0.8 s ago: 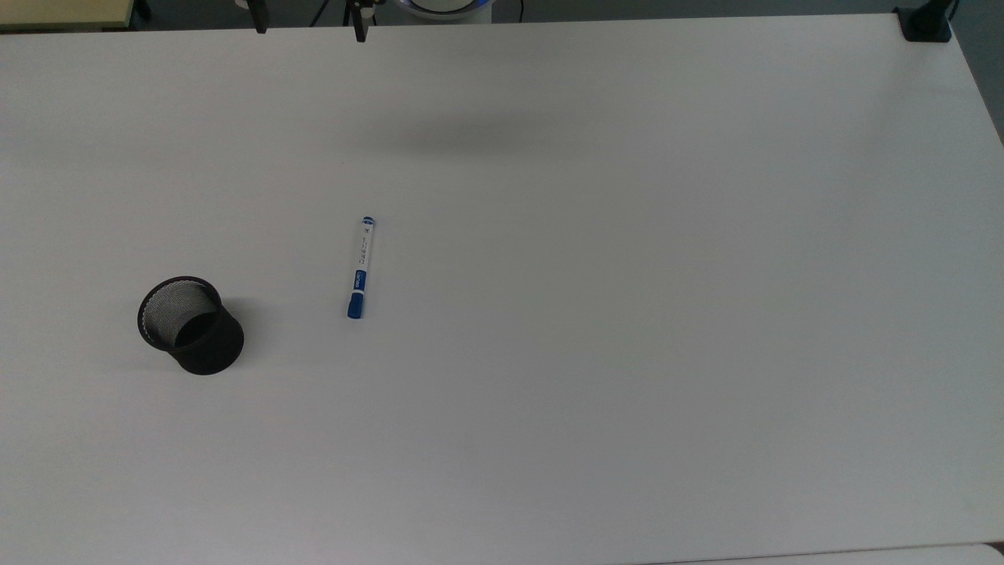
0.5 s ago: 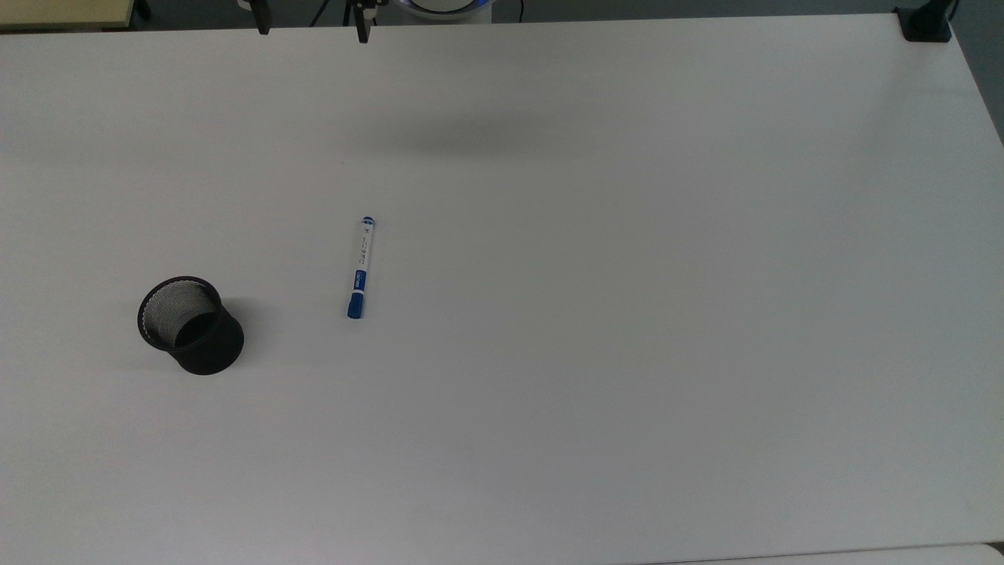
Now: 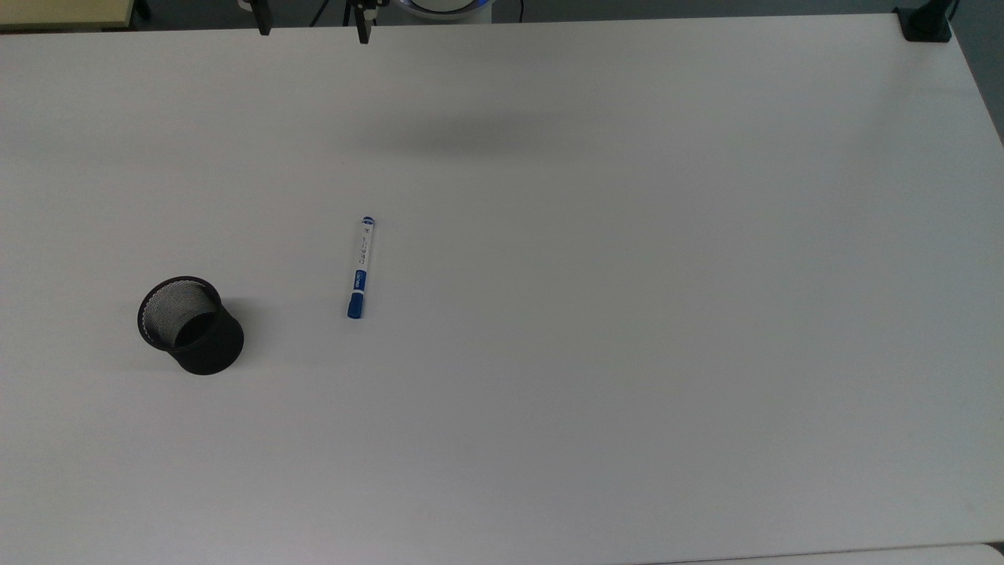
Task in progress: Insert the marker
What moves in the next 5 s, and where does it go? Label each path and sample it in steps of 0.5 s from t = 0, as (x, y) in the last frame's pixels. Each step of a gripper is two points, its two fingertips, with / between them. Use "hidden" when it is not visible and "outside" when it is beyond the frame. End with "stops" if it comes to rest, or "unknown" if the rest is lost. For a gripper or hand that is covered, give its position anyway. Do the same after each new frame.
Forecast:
blue and white marker: (361, 268) (361, 268) (361, 268) (361, 268) (361, 268) (360, 269) (340, 267) (243, 249) (172, 278) (133, 306) (151, 319)
gripper: (271, 33)/(360, 40) (268, 36)/(358, 40) (245, 91)/(331, 90) (261, 203)/(339, 212) (307, 273)/(376, 282) (338, 303)/(374, 307) (341, 308)/(353, 309) (227, 275)/(241, 279) (108, 287)/(122, 292) (98, 321)/(111, 326) (122, 336)/(135, 341)

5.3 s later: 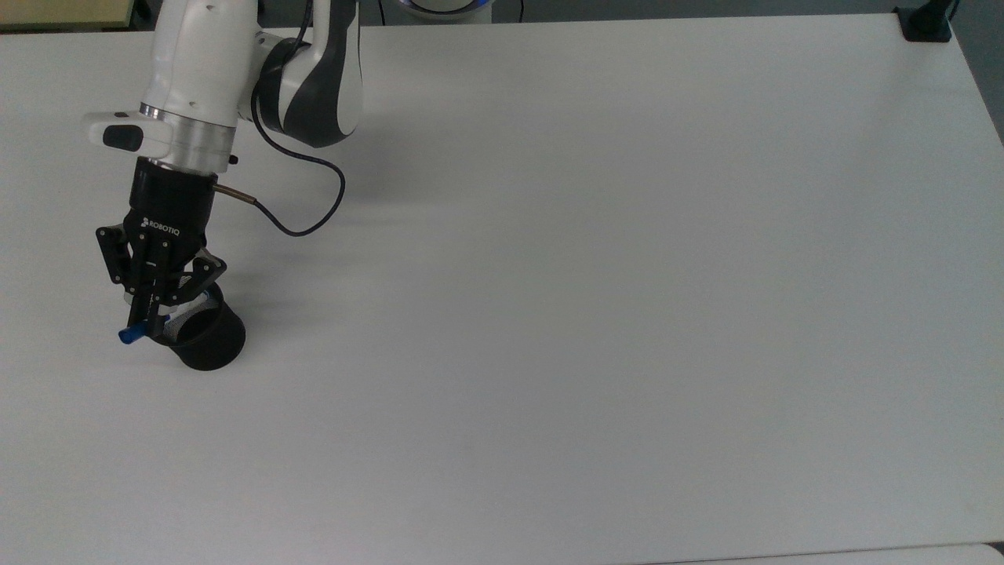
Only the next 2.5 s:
blue and white marker: (165, 319) (176, 325) (191, 323) stops
gripper: (136, 335)/(149, 340) (115, 321)/(155, 335) (88, 277)/(169, 303) (135, 167)/(219, 190) (256, 48)/(335, 67) (281, 33)/(363, 51)

